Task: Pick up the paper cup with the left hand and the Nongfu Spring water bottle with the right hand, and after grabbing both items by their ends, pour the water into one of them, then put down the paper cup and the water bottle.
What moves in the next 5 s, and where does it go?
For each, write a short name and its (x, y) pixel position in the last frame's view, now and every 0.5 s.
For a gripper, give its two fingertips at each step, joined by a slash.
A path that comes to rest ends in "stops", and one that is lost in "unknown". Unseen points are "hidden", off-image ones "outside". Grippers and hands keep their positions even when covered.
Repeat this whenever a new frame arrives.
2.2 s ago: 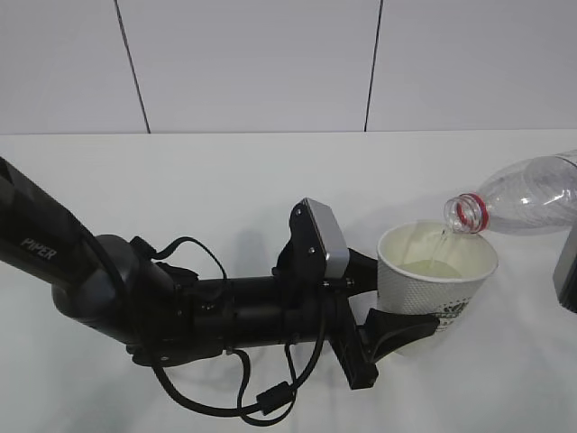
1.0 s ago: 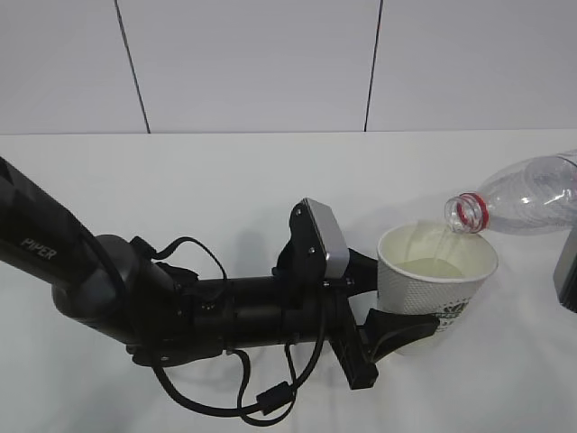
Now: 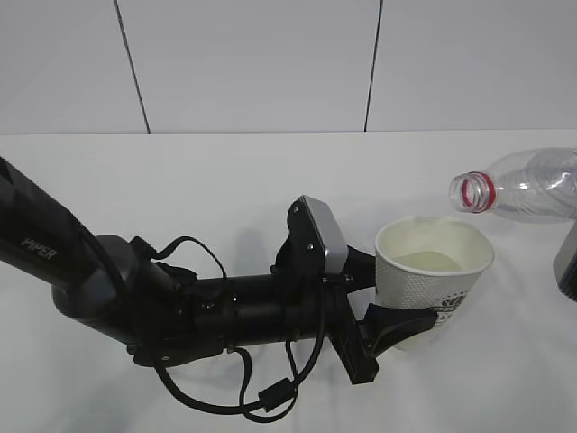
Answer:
white paper cup: (428, 281) (427, 278) (425, 275) (424, 272) (422, 270) (419, 265) (417, 262) (417, 261) (417, 260) stops
clear water bottle with red label: (561, 185) (564, 173) (569, 162) (574, 159) (574, 175) (571, 183) (566, 191) (555, 199) (534, 190) (515, 178) (501, 170)
robot's left gripper: (406, 277)/(430, 315) (406, 277)/(430, 315) (403, 272)/(428, 308) (401, 269)/(427, 305) (401, 268)/(427, 304) (397, 262)/(424, 295) (395, 259)/(422, 292) (395, 259)/(422, 292) (395, 259)/(422, 292) (394, 258)/(421, 290) (393, 256)/(420, 287)
robot's right gripper: (575, 193)/outside (574, 192)/outside (569, 189)/outside (565, 183)/outside (564, 178)/outside (554, 182)/outside (535, 194)/outside (517, 225)/(558, 222) (499, 214)/(538, 212) (480, 199)/(517, 197) (466, 190)/(501, 189)

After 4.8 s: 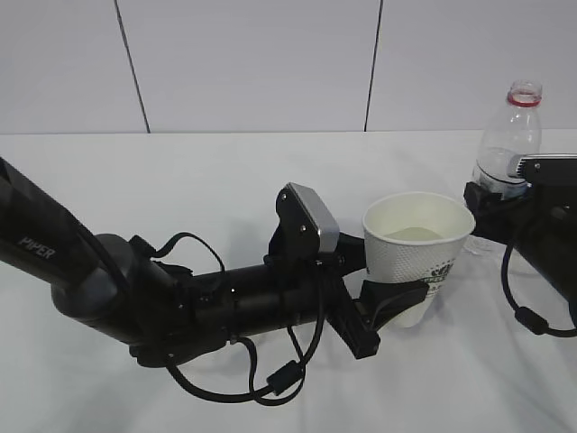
white paper cup: (414, 257) (413, 256) (413, 256) (413, 256) (411, 253) (411, 253) (408, 249) (401, 241) (388, 224) (352, 204) (329, 201)
robot's left gripper: (393, 256)/(420, 288) (392, 255)/(420, 286) (392, 255)/(420, 286) (392, 254)/(419, 285) (390, 252)/(418, 283) (389, 251)/(418, 282) (388, 249)/(416, 279) (382, 241)/(411, 268) (371, 227)/(401, 251) (338, 207)/(366, 228) (314, 204)/(341, 223)
robot's right gripper: (470, 192)/(505, 191) (464, 188)/(499, 187) (461, 188)/(502, 187) (458, 184)/(506, 182) (460, 186)/(509, 185) (467, 196)/(517, 195) (484, 210)/(538, 209) (505, 228)/(561, 225) (508, 244)/(565, 240) stops

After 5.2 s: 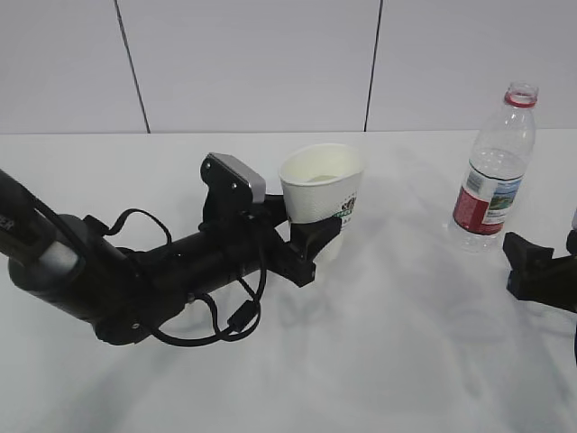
white paper cup: (322, 201) (304, 186) (279, 179) (229, 170) (191, 163) (162, 162) (154, 161) (157, 155) (160, 158) (163, 167) (162, 169)
robot's left gripper: (308, 205)/(335, 223) (288, 194)/(318, 209) (265, 188)/(295, 200) (223, 182)/(253, 191) (183, 178)/(213, 184) (151, 176)/(182, 179) (145, 175)/(176, 178) (147, 173)/(178, 176) (152, 176)/(183, 179) (153, 181)/(183, 184) (153, 181)/(183, 184)

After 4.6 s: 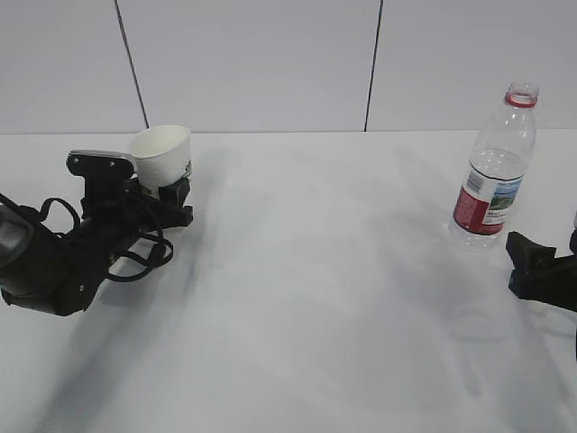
robot's left gripper: (153, 181)/(183, 184) (152, 181)/(182, 183) (146, 181)/(185, 183) (143, 177)/(187, 180) (143, 186)/(187, 190) (146, 190)/(186, 194) (147, 194)/(186, 199) (141, 213)/(180, 220) (136, 196)/(176, 203) (137, 196)/(177, 204) (127, 189)/(169, 198)
robot's right gripper: (515, 243)/(569, 240) (515, 243)/(569, 240) (515, 243)/(569, 240) (515, 243)/(569, 240) (515, 243)/(569, 240) (515, 243)/(569, 240) (515, 243)/(569, 240) (511, 230)/(565, 227) (498, 230)/(550, 228) (499, 230)/(550, 228) (493, 216)/(544, 215)

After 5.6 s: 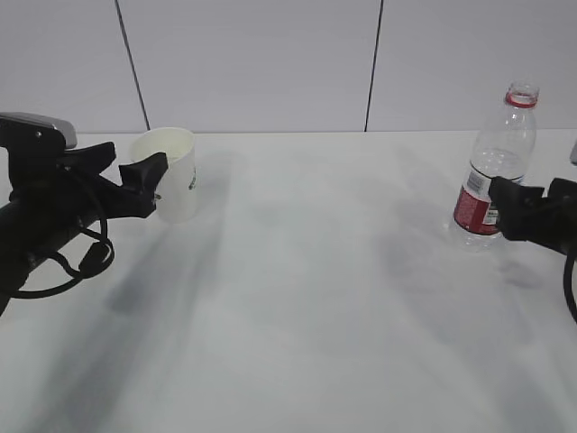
robot's left gripper: (117, 151)/(161, 159) (106, 130)/(151, 138) (79, 103)/(128, 111) (31, 72)/(86, 81) outside/(29, 69) outside outside outside outside stops
robot's right gripper: (497, 187)/(548, 187) (512, 139)/(566, 140) (544, 108)/outside outside outside outside outside outside stops

